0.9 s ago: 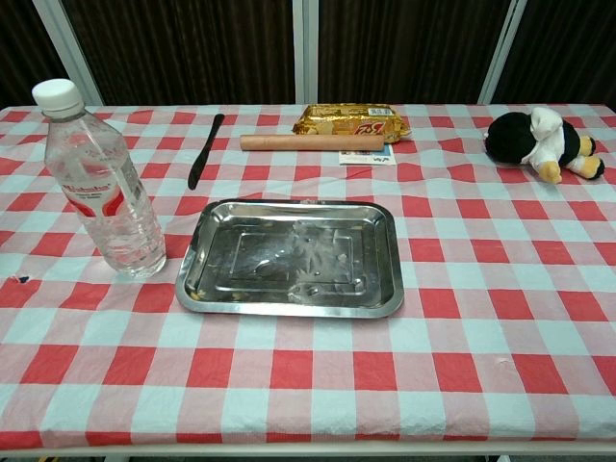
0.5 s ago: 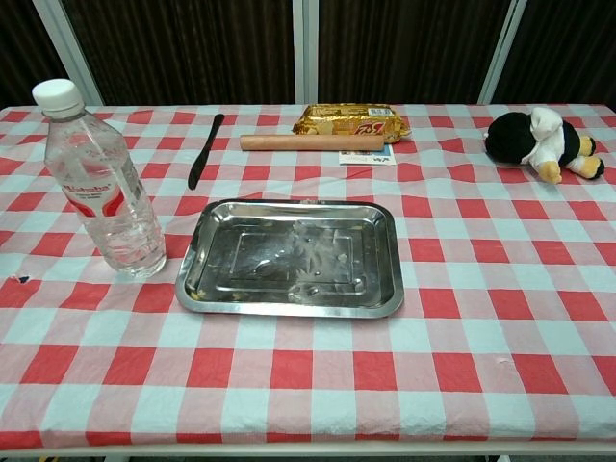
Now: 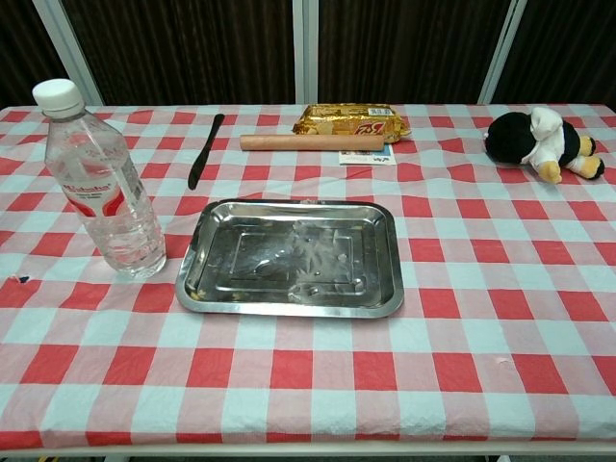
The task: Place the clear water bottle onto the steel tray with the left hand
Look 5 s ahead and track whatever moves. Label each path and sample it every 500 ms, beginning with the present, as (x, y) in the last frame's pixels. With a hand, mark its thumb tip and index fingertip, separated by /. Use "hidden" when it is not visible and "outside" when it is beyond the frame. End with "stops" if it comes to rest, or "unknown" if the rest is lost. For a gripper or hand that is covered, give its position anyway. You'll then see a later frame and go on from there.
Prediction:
clear water bottle: (106, 187) (106, 187) (106, 187) (106, 187) (104, 188) (111, 169) (115, 61) (109, 32) (121, 73) (60, 48) (56, 44)
left robot hand: outside (1, 220)/(13, 143) (61, 222)/(60, 137) (108, 225)/(122, 146) (124, 218)/(141, 165) (141, 187)/(147, 151) (143, 46)/(139, 29) (136, 10)/(130, 0) (151, 68)/(141, 35) (93, 42)/(80, 9) (85, 30)/(73, 0)

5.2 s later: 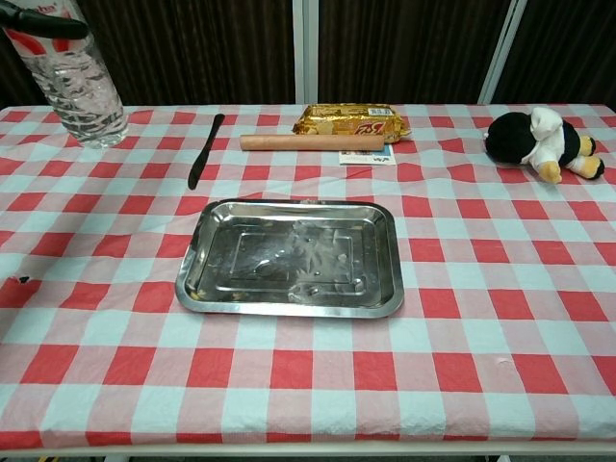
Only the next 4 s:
clear water bottle: (61, 45) (216, 100) (269, 142) (265, 178) (271, 187) (277, 185) stops
left robot hand: (89, 30)/(77, 0) (252, 92)/(241, 59) (310, 147)/(302, 110) (305, 195)/(298, 149) (305, 214)/(309, 147) (309, 182)/(306, 91) (276, 51)/(270, 6) (64, 68)/(51, 2) outside

